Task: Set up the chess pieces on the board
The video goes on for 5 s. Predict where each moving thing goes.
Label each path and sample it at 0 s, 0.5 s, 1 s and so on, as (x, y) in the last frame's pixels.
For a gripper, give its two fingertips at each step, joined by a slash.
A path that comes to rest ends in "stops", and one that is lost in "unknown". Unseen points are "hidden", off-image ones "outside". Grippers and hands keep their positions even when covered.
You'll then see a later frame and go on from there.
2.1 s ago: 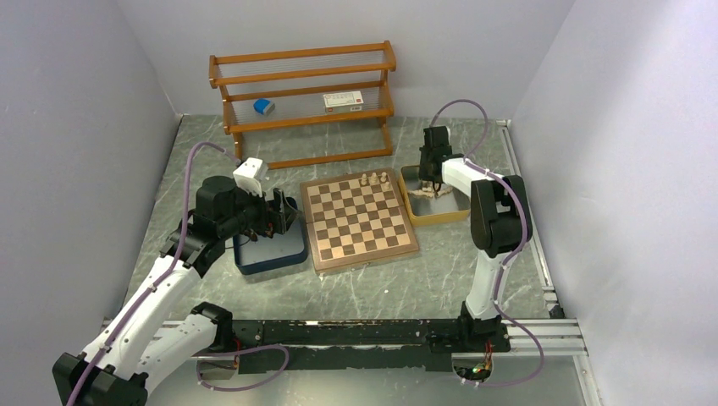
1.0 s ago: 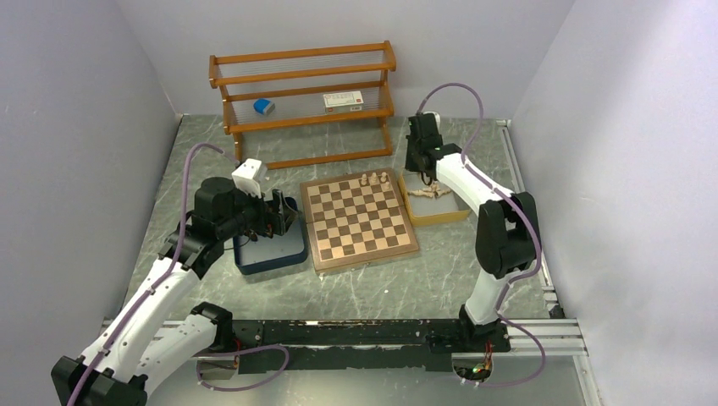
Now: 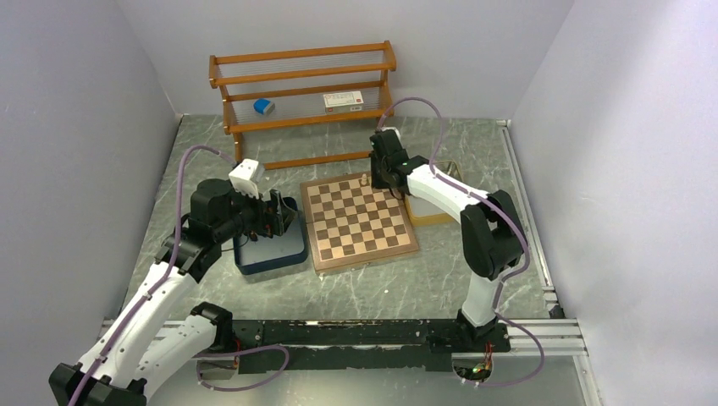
robot's right gripper: (374, 182)/(377, 182) (374, 186)/(377, 186) (374, 186)/(377, 186) (374, 185)/(377, 185) (372, 184)/(377, 184) (373, 186)/(378, 185) (373, 185)/(378, 184) (372, 182)/(379, 182) (386, 164)/(395, 164) (432, 166)/(439, 167) (432, 173)/(437, 174)

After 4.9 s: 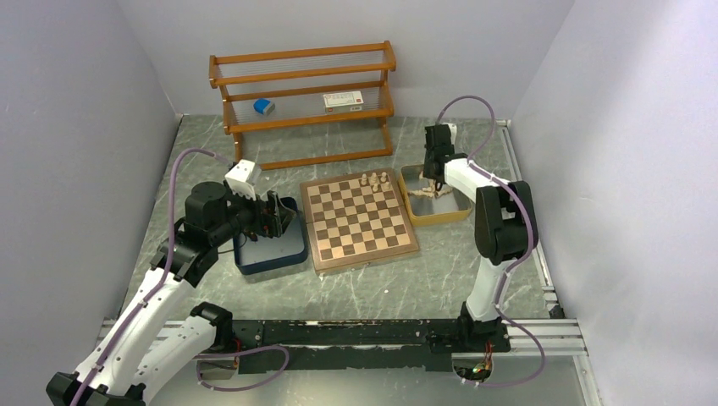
robot's right gripper: (432, 172)/(438, 173) (429, 175)/(436, 176) (431, 177)/(435, 177) (432, 175)/(434, 175) (418, 165)/(420, 165) (376, 173)/(379, 173) (360, 189)/(362, 189) (362, 190)/(364, 190) stops

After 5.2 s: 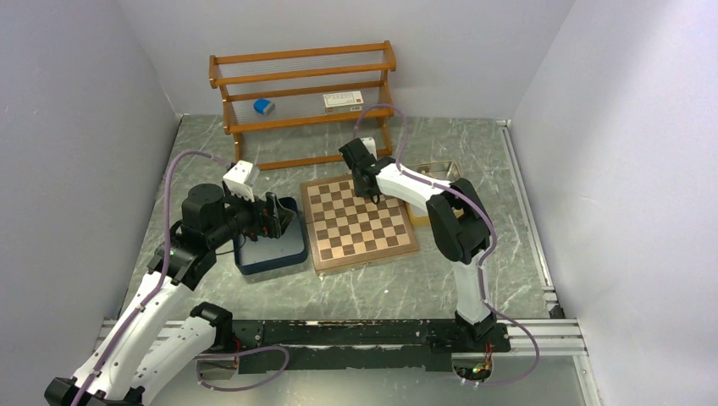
robot's left gripper: (266, 203)/(295, 213) (266, 202)/(295, 213) (267, 203)/(295, 213) (267, 203)/(295, 213) (266, 202)/(294, 212) (266, 203)/(295, 213) (266, 203)/(294, 212) (265, 203)/(294, 212) (261, 202)/(291, 210) (256, 200)/(287, 208) (252, 199)/(283, 207)
robot's right gripper: (364, 192)/(370, 191) (366, 190)/(373, 189) (387, 166)/(395, 165) (422, 163)/(429, 164) (420, 171)/(426, 171) (421, 170)/(427, 170) (424, 173)/(427, 173) (421, 160)/(425, 160) (356, 171)/(359, 170) (313, 193)/(316, 192) (315, 199)/(318, 198)

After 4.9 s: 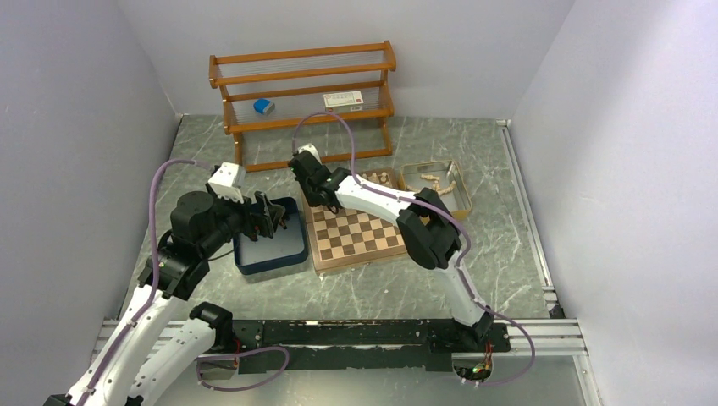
robot's right gripper: (314, 198)/(317, 197) (314, 198)/(318, 197) (313, 199)/(318, 197) (314, 199)/(318, 197) (314, 199)/(318, 197) (307, 195)/(319, 190) (330, 176)/(346, 170) (391, 166)/(402, 165) (428, 171)/(435, 172) (431, 182)/(438, 183) (431, 184)/(436, 185)

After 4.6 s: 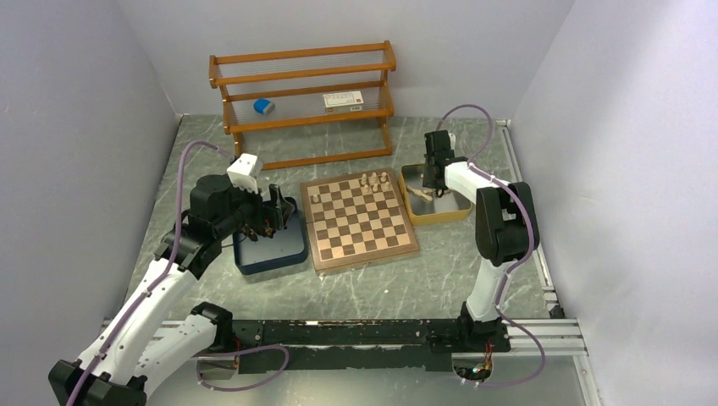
robot's right gripper: (430, 184)/(437, 185) (431, 183)/(436, 184) (433, 182)/(435, 182) (433, 171)/(436, 171) (386, 160)/(388, 160) (349, 185)/(351, 185) (351, 186)/(354, 186) stops

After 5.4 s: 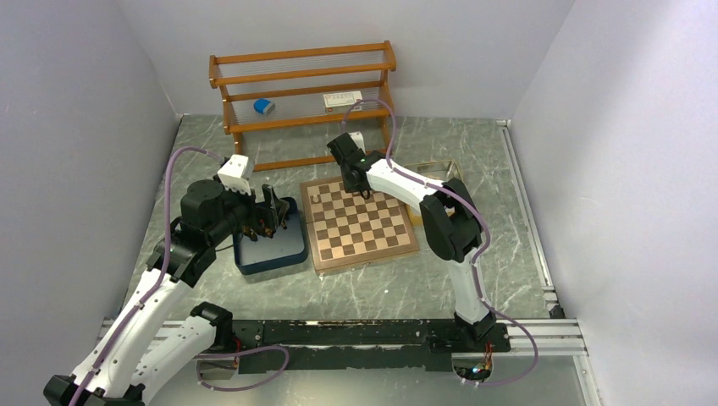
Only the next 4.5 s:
robot's right gripper: (354, 188)/(359, 187) (353, 187)/(358, 186) (353, 188)/(359, 187) (355, 183)/(363, 181) (389, 162)/(397, 162) (445, 168)/(451, 170) (451, 177)/(456, 181) stops

